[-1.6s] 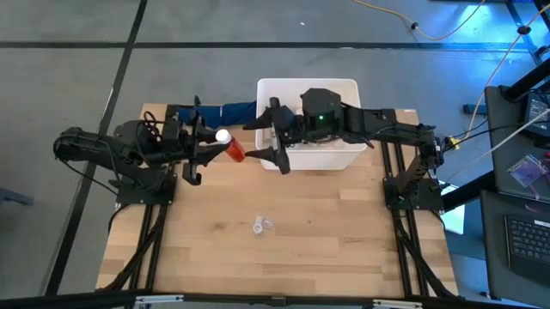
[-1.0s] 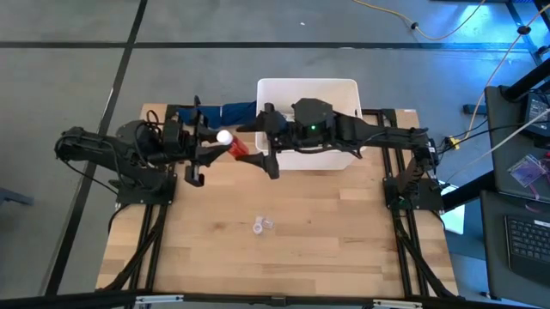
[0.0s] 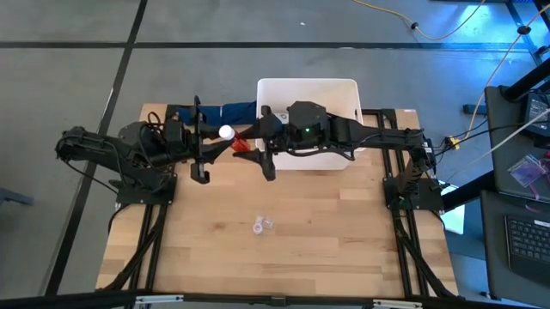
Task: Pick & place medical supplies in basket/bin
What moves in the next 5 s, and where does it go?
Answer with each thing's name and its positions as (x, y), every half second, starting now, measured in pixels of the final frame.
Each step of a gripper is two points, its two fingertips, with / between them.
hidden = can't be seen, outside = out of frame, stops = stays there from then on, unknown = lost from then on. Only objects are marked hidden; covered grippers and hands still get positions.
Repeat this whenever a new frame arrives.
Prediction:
red bottle with white cap: (235, 140) (240, 132) (268, 106) hidden (324, 112) (322, 117) (319, 125) (315, 128) stops
robot's left gripper: (233, 130)/(234, 138) (232, 128)/(233, 143) (220, 128)/(222, 142) (228, 140)/(231, 152) (231, 147)/(234, 158) (232, 148)/(235, 160) (239, 159)/(241, 172) (252, 176)/(253, 188) (234, 180)/(238, 190) (206, 185)/(211, 195) (207, 185)/(210, 196)
robot's right gripper: (233, 156)/(234, 140) (233, 152)/(234, 140) (258, 114)/(264, 105) (321, 102)/(330, 98) (322, 112)/(330, 107) (321, 125)/(328, 120) (319, 131)/(328, 123) (323, 123)/(336, 112) (298, 126)/(309, 112) (264, 201)/(266, 178) (254, 228)/(254, 209)

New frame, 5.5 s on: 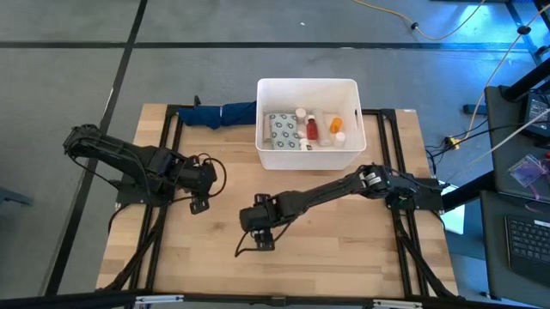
small clear vial with white cap: hidden hidden hidden hidden (260, 209) (251, 205) stops
robot's left gripper: (208, 185)/(211, 196) (208, 184)/(211, 196) (208, 184)/(211, 196) (203, 185)/(206, 196) (206, 184)/(208, 196) (210, 184)/(214, 195) (213, 178)/(219, 186) (219, 182)/(225, 188) (218, 183)/(224, 189) (208, 183)/(214, 189) (189, 184)/(195, 191)
robot's right gripper: (256, 236)/(255, 219) (257, 235)/(257, 223) (257, 233)/(257, 225) (255, 208)/(257, 200) (302, 126)/(309, 120) (325, 128)/(331, 124) (330, 141)/(336, 137) (329, 142)/(335, 137) (323, 128)/(333, 119) (278, 128)/(280, 111) (260, 195)/(251, 179)

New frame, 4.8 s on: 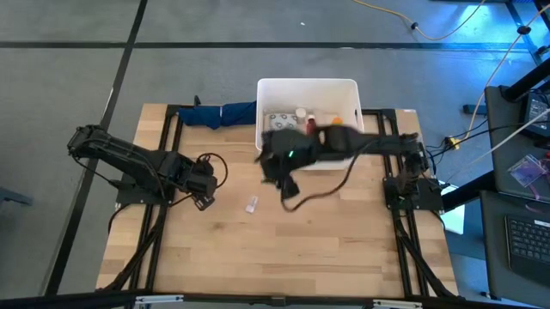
robot's left gripper: (200, 185)/(205, 192) (190, 185)/(196, 191) (198, 187)/(204, 193) (199, 187)/(206, 193) (200, 185)/(206, 192) (199, 182)/(205, 188) (200, 177)/(206, 183) (202, 174)/(208, 180) (203, 172)/(209, 178) (202, 176)/(208, 182) (217, 160)/(218, 168)
robot's right gripper: (262, 178)/(256, 159) (255, 208)/(245, 194) (258, 211)/(248, 200) (260, 215)/(250, 205) (259, 213)/(253, 205) (247, 195)/(245, 187) (284, 116)/(291, 109) (319, 128)/(325, 123) (328, 141)/(333, 136) (322, 144)/(334, 136) (306, 124)/(319, 114)

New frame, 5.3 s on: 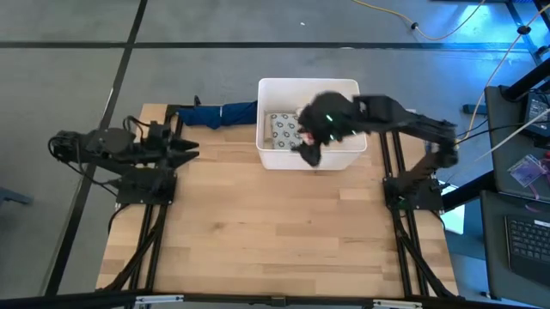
robot's left gripper: (201, 146)/(202, 153) (197, 161)/(194, 169) (211, 166)/(209, 174) (215, 155)/(216, 161) (215, 149)/(216, 155) (215, 149)/(217, 156) (215, 150)/(217, 156) (212, 144)/(215, 150) stops
robot's right gripper: (292, 147)/(299, 131) (326, 185)/(323, 165) (341, 191)/(336, 173) (356, 186)/(350, 169) (351, 183)/(347, 167) (346, 185)/(344, 168) stops

